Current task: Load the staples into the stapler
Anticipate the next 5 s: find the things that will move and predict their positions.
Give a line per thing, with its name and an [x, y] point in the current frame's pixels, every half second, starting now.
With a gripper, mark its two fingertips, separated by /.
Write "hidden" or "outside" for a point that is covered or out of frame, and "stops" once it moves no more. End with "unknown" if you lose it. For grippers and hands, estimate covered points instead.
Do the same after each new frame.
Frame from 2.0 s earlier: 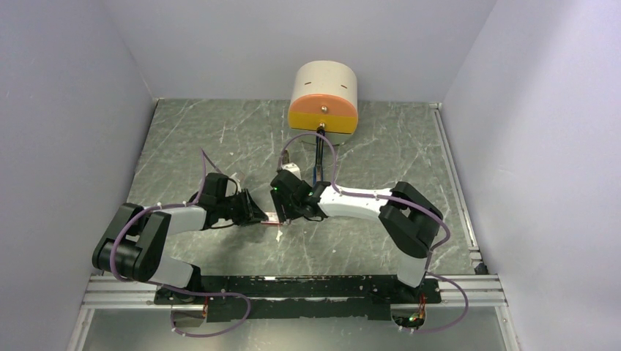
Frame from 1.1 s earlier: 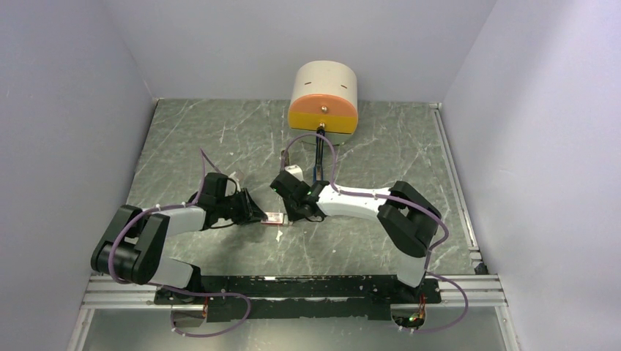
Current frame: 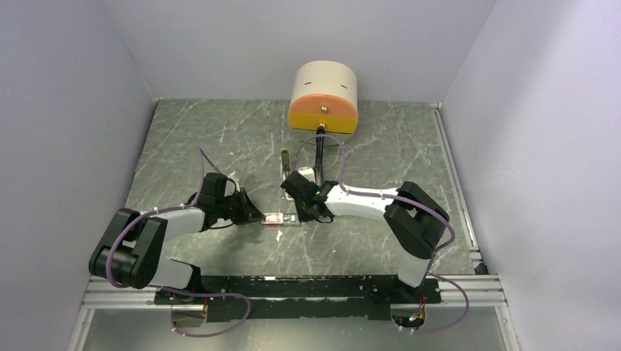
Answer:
inner tray of staples: [288, 219] [309, 222] [321, 222] stops
robot's left gripper: [264, 217]/[264, 217] [263, 217]/[263, 217] [256, 216]/[264, 212] [239, 204]/[258, 198] stops
robot's right gripper: [305, 216]/[305, 216] [324, 217]/[325, 217] [333, 217]/[344, 215] [324, 208]/[332, 207] [324, 216]/[329, 215] [322, 218]/[329, 217] [323, 219]/[329, 218] [324, 216]/[327, 216] [332, 202]/[336, 201] [340, 203]/[344, 203] [338, 201]/[347, 200]

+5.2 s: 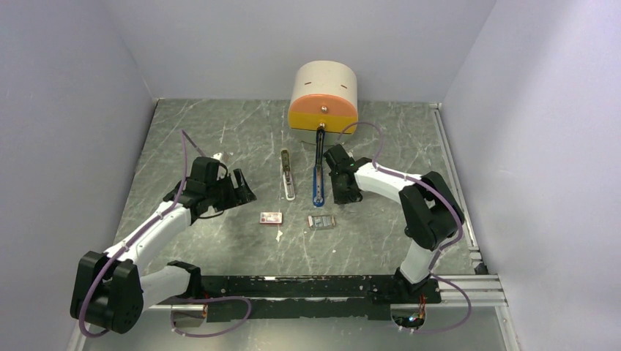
robot's left gripper: [237, 203]/[255, 198] [237, 203]/[255, 197] [235, 203]/[254, 197] [227, 187]/[247, 182] [227, 188]/[247, 183] [228, 189]/[248, 184] [228, 189]/[248, 184] [228, 189]/[248, 184] [228, 189]/[248, 184] [228, 189]/[248, 184] [227, 181]/[247, 177]
robot's right gripper: [340, 202]/[345, 202] [340, 202]/[343, 202] [339, 191]/[342, 191] [320, 178]/[323, 178] [318, 177]/[321, 177] [318, 176]/[321, 175] [318, 176]/[321, 176] [318, 176]/[321, 176] [316, 177]/[323, 176] [323, 170]/[329, 169] [321, 210]/[332, 207]

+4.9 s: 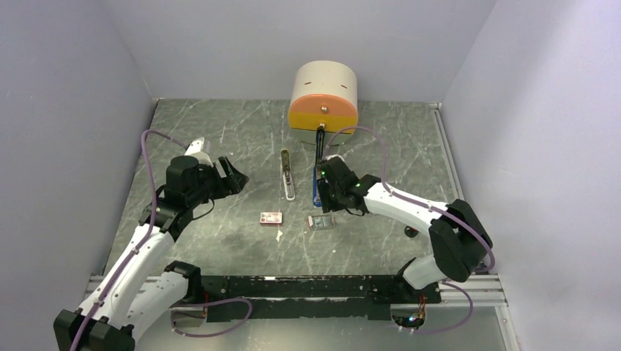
robot's left gripper: [227, 182]/[247, 177] [227, 182]/[247, 177] [227, 182]/[247, 178] [227, 182]/[247, 178] [227, 182]/[247, 178] [223, 184]/[243, 179] [212, 185]/[233, 177] [210, 185]/[232, 178] [211, 186]/[232, 179] [212, 190]/[233, 182] [212, 191]/[234, 184]
robot's right gripper: [323, 207]/[336, 203] [320, 218]/[327, 216] [316, 217]/[328, 216] [313, 220]/[323, 219] [315, 218]/[320, 217] [299, 222]/[304, 219] [285, 250]/[289, 245] [282, 246]/[295, 236] [284, 245]/[298, 238] [292, 247]/[298, 244] [289, 249]/[301, 244]

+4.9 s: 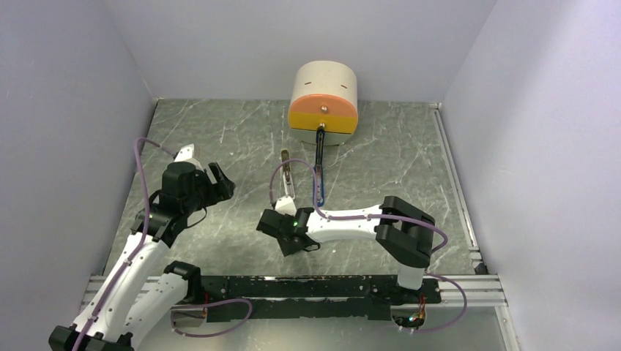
robot's right gripper: [289, 249]/[300, 244] [295, 251]/[308, 246] [302, 252]/[314, 247] [301, 254]/[309, 243] [305, 257]/[307, 246] [303, 249]/[305, 238] [300, 231]/[307, 221] [301, 241]/[310, 231] [299, 245]/[306, 238] stops

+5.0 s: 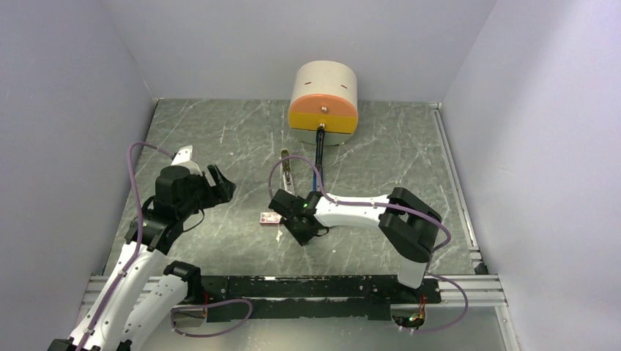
robot's left gripper: [212, 189]/[234, 184] [222, 194]/[244, 189] [260, 197]/[269, 194] [282, 190]/[284, 189] [256, 186]/[269, 182] [239, 197]/[256, 191] [233, 198]/[251, 191] stops
robot's right gripper: [302, 243]/[305, 240] [297, 229]/[301, 227] [288, 189]/[291, 189] [285, 175]/[286, 176] [296, 188]/[301, 189] [292, 260]/[304, 249] [287, 277]/[290, 270] [285, 277]/[286, 275] [283, 275]/[283, 275] [281, 273]/[284, 268] [284, 279]/[285, 276]

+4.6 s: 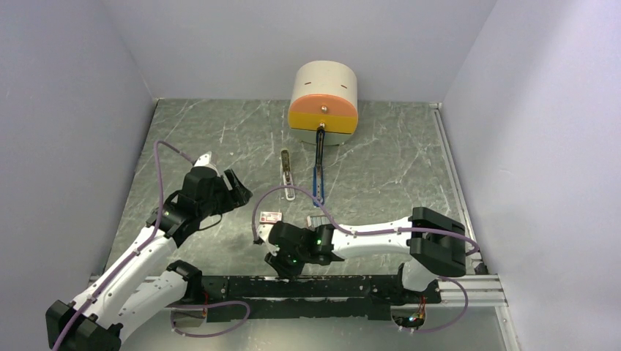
small silver staple strip: hidden hidden hidden hidden [289, 212] [290, 198] [292, 201] stops
robot's left gripper: [233, 199]/[251, 193] [232, 201]/[250, 194] [232, 201]/[250, 194] [233, 203]/[253, 196] [265, 200]/[278, 196] [283, 199]/[284, 196] [291, 203]/[292, 202] stops
robot's right gripper: [281, 277]/[284, 270] [284, 278]/[285, 276] [283, 275]/[283, 275] [287, 250]/[287, 250] [291, 208]/[291, 208] [292, 196]/[292, 196] [292, 199]/[292, 199] [292, 201]/[292, 201] stops

